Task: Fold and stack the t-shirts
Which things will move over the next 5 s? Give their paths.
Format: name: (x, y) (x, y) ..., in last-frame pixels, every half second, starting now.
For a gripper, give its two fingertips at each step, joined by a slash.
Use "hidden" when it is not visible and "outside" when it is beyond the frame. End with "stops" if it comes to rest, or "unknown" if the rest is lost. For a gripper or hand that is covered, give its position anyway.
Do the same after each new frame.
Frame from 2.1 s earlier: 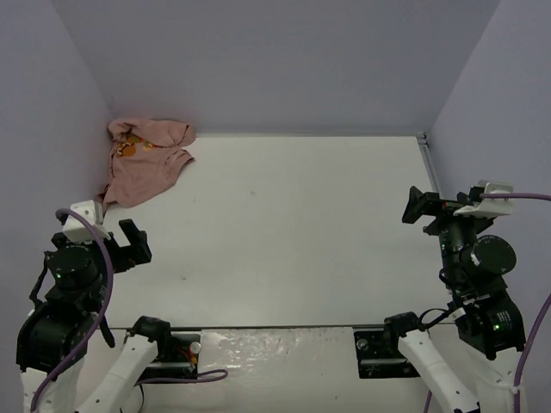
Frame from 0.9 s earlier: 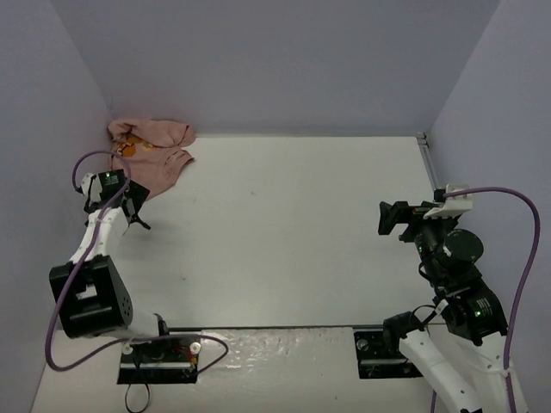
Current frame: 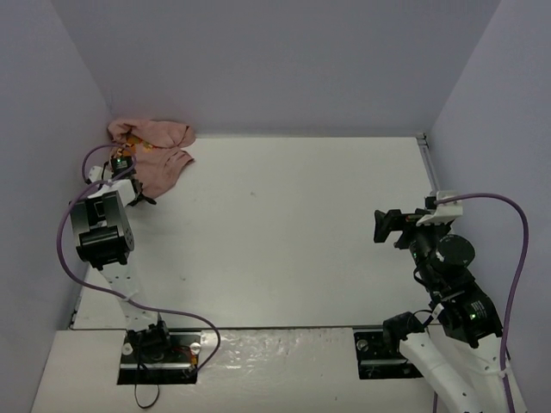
pink printed t-shirt: (148, 162) (168, 165) (250, 200) stops
robot's left gripper: (130, 199)/(132, 196) (174, 164)/(176, 161) (243, 204)/(258, 198) (179, 199)/(193, 188) (181, 204)/(191, 195) (177, 198)/(189, 192) (182, 199)/(192, 195) (181, 198)/(190, 194) (183, 201)/(192, 197) (187, 199)/(189, 198) (177, 188)/(179, 187)
robot's right gripper: (376, 209)/(416, 207) (372, 204)/(412, 202) (350, 195)/(386, 196) (325, 207)/(356, 214) (323, 208)/(354, 213) (320, 209)/(350, 213) (320, 211)/(349, 215) (320, 211)/(350, 215) (320, 212)/(349, 215) (320, 213)/(349, 216) (323, 229)/(350, 232)

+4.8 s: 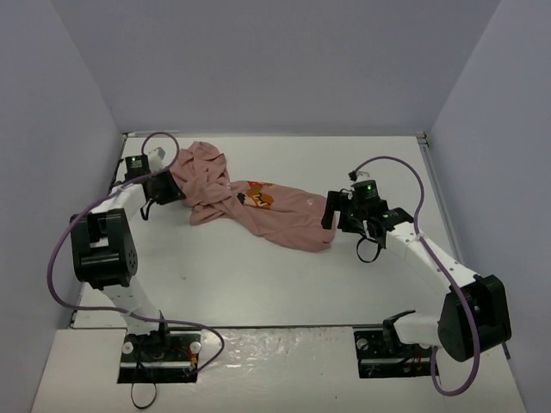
pink printed t-shirt: (252, 200) (247, 202) (243, 203) stops
robot's left gripper: (183, 197)/(185, 196) (165, 187)/(168, 186) (169, 224)/(171, 223) stops
robot's right gripper: (322, 222)/(350, 225) (321, 238)/(346, 241) (321, 237)/(327, 238) (289, 206)/(299, 206) (313, 234)/(327, 232) (289, 220)/(301, 213) (285, 220)/(293, 214) (285, 218)/(290, 215) (285, 220)/(292, 215) (280, 221)/(287, 216) (281, 217)/(283, 216)

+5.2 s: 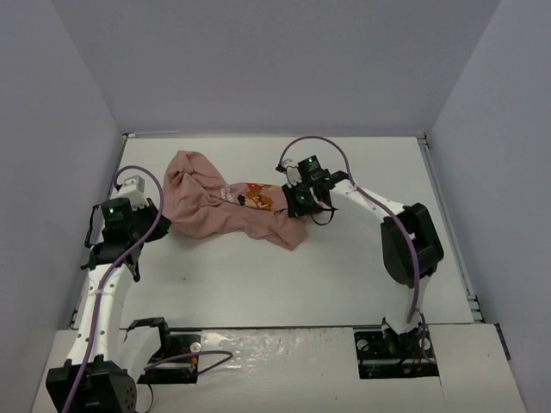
pink printed t-shirt: (239, 203) (251, 212) (251, 216) (253, 210) (253, 209) (253, 209) (253, 209) (251, 207) (245, 200) (236, 163) (231, 198)
robot's left gripper: (166, 221)/(168, 220) (164, 220)/(166, 220) (163, 221)/(165, 220) (162, 223)/(164, 222) (161, 221)/(164, 221) (161, 221)/(164, 220) (161, 221)/(164, 220) (161, 221)/(164, 220) (149, 200)/(151, 199) (50, 100)/(54, 99) (15, 114)/(20, 113)
robot's right gripper: (290, 214)/(292, 213) (333, 252)/(341, 253) (318, 221)/(330, 223) (316, 204)/(325, 205) (350, 210)/(365, 214) (348, 236)/(362, 240) (340, 247)/(354, 250) (337, 249)/(347, 252) (342, 213)/(344, 214) (433, 70)/(437, 71) (470, 75)/(475, 76)

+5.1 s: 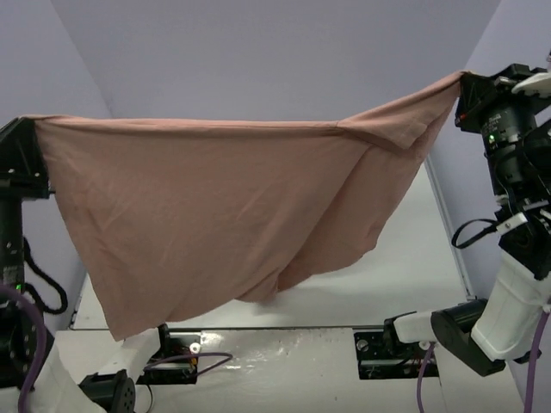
pink printed t-shirt: (230, 204) (250, 164) (272, 152) (274, 188) (266, 210) (266, 213) (268, 203) (269, 189) stops
robot's left gripper: (29, 109)/(34, 108) (99, 73)/(102, 71) (115, 87)/(118, 86) (177, 248)/(179, 247) (166, 255)/(183, 244) (172, 224)/(188, 213) (181, 199)/(195, 192) (187, 169)/(203, 163) (168, 199)/(188, 188) (175, 250)/(190, 235) (182, 246)/(186, 241)
robot's right gripper: (464, 71)/(469, 72) (392, 57)/(396, 58) (430, 68)/(434, 69) (352, 244)/(354, 244) (342, 241)/(363, 249) (327, 195)/(347, 196) (327, 194)/(343, 196) (336, 179)/(353, 182) (355, 191)/(375, 198) (354, 213)/(375, 221) (352, 231)/(372, 240)

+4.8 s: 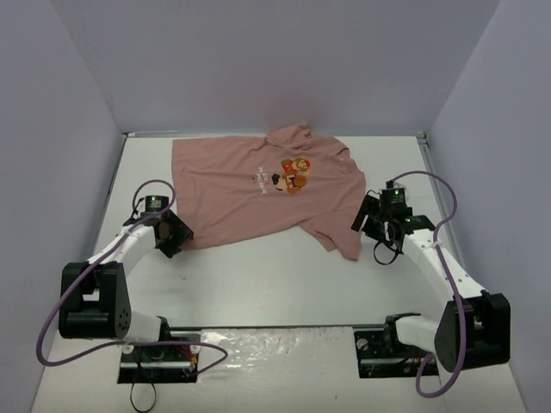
pink printed t-shirt: (269, 188) (269, 188) (269, 189) (266, 194) (267, 196) (268, 199) (267, 207) (264, 203) (263, 198) stops
robot's left gripper: (179, 249)/(190, 238) (178, 237)/(180, 235) (166, 229)/(169, 227) (166, 224)/(168, 222) (168, 232)/(170, 231) (169, 250)/(172, 248) (160, 252)/(162, 250) (157, 259)/(160, 258) (154, 263)/(156, 261) (156, 248)/(158, 246) (147, 231)/(149, 229)
robot's right gripper: (353, 226)/(373, 235) (347, 243)/(366, 251) (348, 255)/(352, 256) (346, 230)/(348, 232) (347, 250)/(350, 251) (357, 254)/(359, 255) (359, 255)/(361, 256) (358, 224)/(361, 225) (355, 198)/(358, 199) (348, 189)/(350, 190) (358, 194)/(360, 194)

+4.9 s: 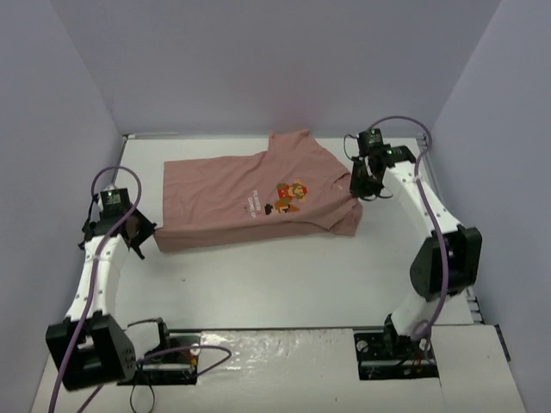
robot's left gripper: (149, 232)/(151, 230) (149, 244)/(151, 242) (147, 244)/(149, 242) (149, 233)/(152, 232) (152, 233)/(154, 232) (156, 233)/(158, 231) (157, 225)/(161, 223) (149, 211)/(159, 205) (163, 244)/(173, 238) (169, 243)/(179, 238) (172, 243)/(180, 238)
robot's right gripper: (354, 194)/(357, 194) (365, 209)/(368, 210) (362, 213)/(365, 214) (357, 206)/(359, 207) (354, 200)/(357, 201) (351, 198)/(353, 199) (346, 194)/(348, 194) (341, 182)/(356, 183) (345, 223)/(358, 225) (342, 220)/(354, 221) (346, 225)/(354, 226)

